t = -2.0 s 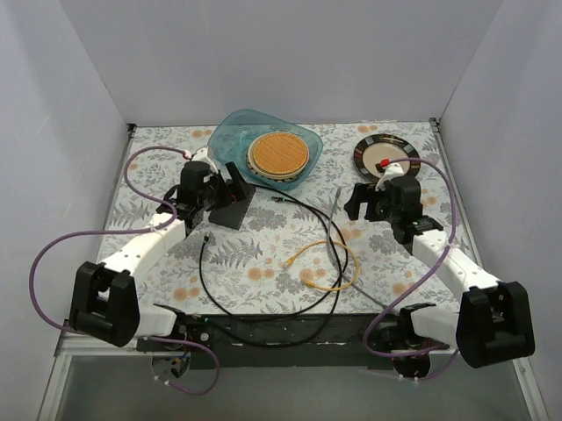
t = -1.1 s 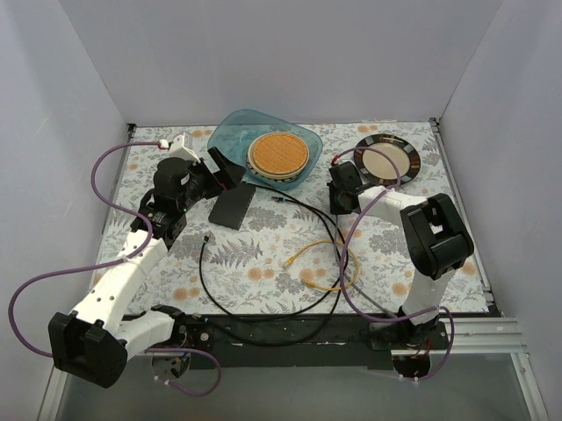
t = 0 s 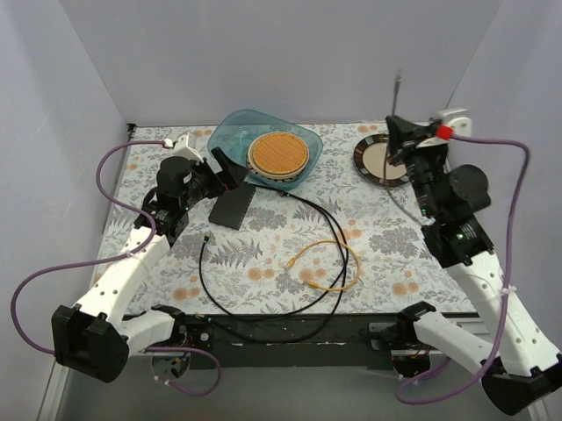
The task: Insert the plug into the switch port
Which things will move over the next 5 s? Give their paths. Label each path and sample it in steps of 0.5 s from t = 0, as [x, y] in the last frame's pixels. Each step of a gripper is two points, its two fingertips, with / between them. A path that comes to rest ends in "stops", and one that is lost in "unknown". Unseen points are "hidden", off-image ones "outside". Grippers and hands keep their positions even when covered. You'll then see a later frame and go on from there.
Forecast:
grey network cable: [385, 165] [346, 239] [332, 246] [330, 251] [328, 252] [326, 252] [326, 248] [329, 244] [332, 248] stops
robot's left gripper: [223, 178]/[247, 169] [254, 188]/[271, 182] [270, 195]/[281, 189] [282, 201]/[284, 200] [285, 203]/[287, 202] [282, 198]/[283, 199] [279, 193]/[287, 202] [268, 185]/[282, 194] [279, 193]/[288, 201] [286, 198]/[291, 203] [292, 204]/[294, 205]
robot's right gripper: [389, 115]/[389, 115] [320, 213]/[320, 213] [304, 223]/[304, 223] [300, 225]/[300, 225] [291, 228]/[304, 211] [281, 214]/[288, 199] [281, 209]/[281, 209] [296, 206]/[296, 206] [297, 212]/[297, 212] [296, 214]/[296, 214] [292, 216]/[292, 216]

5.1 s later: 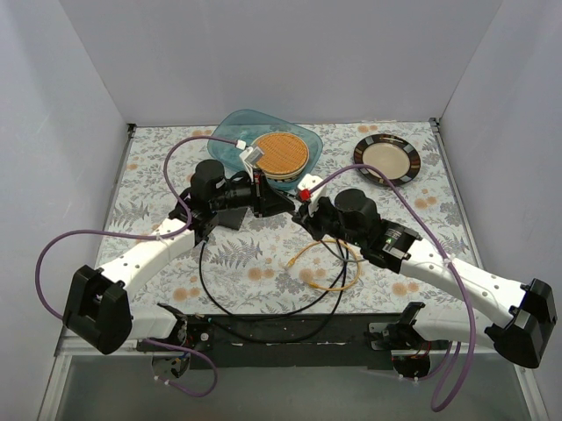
robot's left gripper: [293, 203]/[294, 204] [291, 205]/[292, 206] [289, 203]/[290, 206] [289, 203]/[290, 205] [288, 201]/[290, 203] [279, 189]/[292, 205] [258, 169]/[279, 176] [266, 170]/[287, 181] [271, 172]/[288, 190] [271, 186]/[280, 203] [282, 203]/[285, 221]
robot's right gripper: [293, 216]/[293, 216] [288, 218]/[307, 193] [290, 209]/[297, 195] [287, 215]/[291, 204] [282, 212]/[283, 207] [286, 213]/[286, 213] [296, 209]/[296, 209] [302, 207]/[302, 207] [287, 212]/[287, 212] [286, 223]/[286, 223] [287, 223]/[287, 223]

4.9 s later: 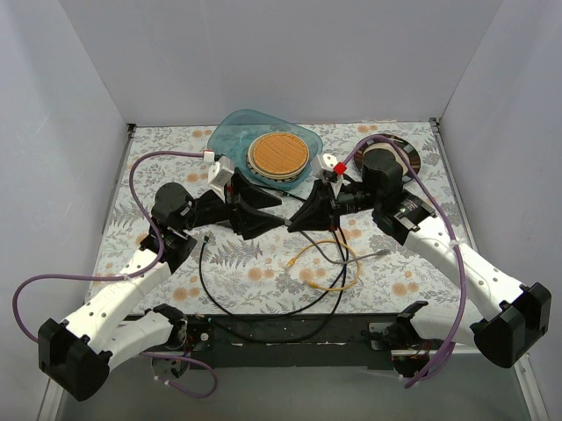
grey network cable: [330, 260] [328, 257] [327, 257] [326, 249] [322, 222] [318, 216] [317, 220] [318, 223] [322, 227] stops
robot's left gripper: [282, 201]/[285, 219] [285, 207]/[286, 223] [291, 209]/[291, 218] [292, 203]/[293, 206] [277, 168]/[280, 169] [276, 171]/[278, 171] [276, 170]/[278, 170] [261, 170]/[282, 182] [270, 178]/[287, 196] [285, 192]/[287, 196] [288, 192]/[289, 194]
robot's right gripper: [287, 225]/[287, 225] [287, 219]/[287, 219] [286, 220]/[286, 220] [286, 220]/[287, 203] [290, 199]/[301, 178] [272, 198]/[284, 179] [276, 182]/[276, 182] [278, 182]/[278, 182] [282, 205]/[282, 205] [286, 199]/[286, 199] [287, 202]/[287, 202]

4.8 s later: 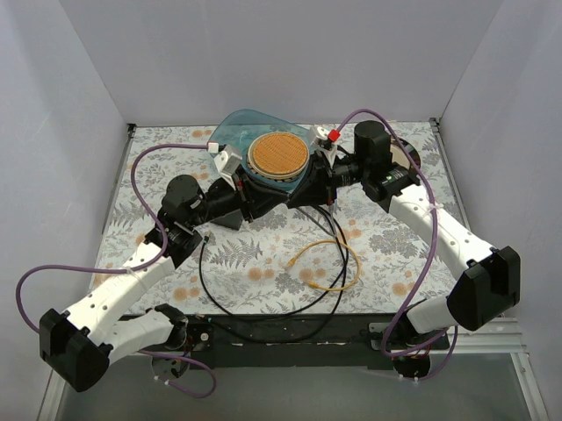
grey network cable: [323, 228] [321, 220] [313, 205] [314, 206] [315, 209] [322, 225] [321, 232] [316, 233] [313, 231] stops
robot's left gripper: [286, 192]/[288, 195] [285, 182]/[287, 183] [275, 166]/[277, 166] [277, 169]/[279, 169] [273, 167]/[284, 167] [224, 170]/[253, 163] [203, 198]/[227, 185] [211, 202]/[232, 190] [214, 201]/[235, 190] stops
robot's right gripper: [286, 202]/[286, 202] [288, 197]/[292, 176] [274, 189]/[288, 166] [278, 180]/[284, 171] [280, 176]/[280, 176] [276, 195]/[276, 195] [266, 222]/[266, 222] [258, 224]/[258, 224] [258, 225]/[258, 225] [255, 223]/[255, 223] [254, 223]/[254, 223]

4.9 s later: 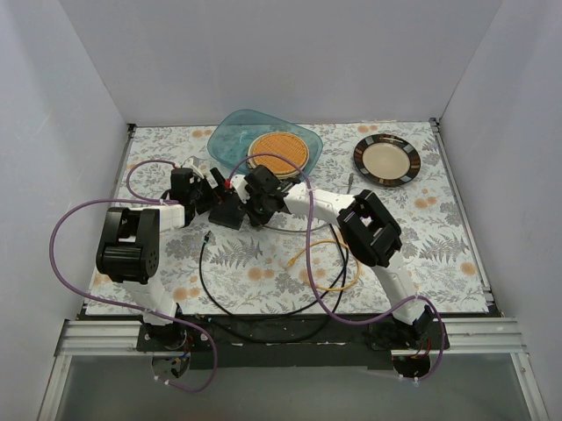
grey network cable: [312, 230] [311, 232] [310, 235] [310, 238] [310, 239] [310, 239] stops

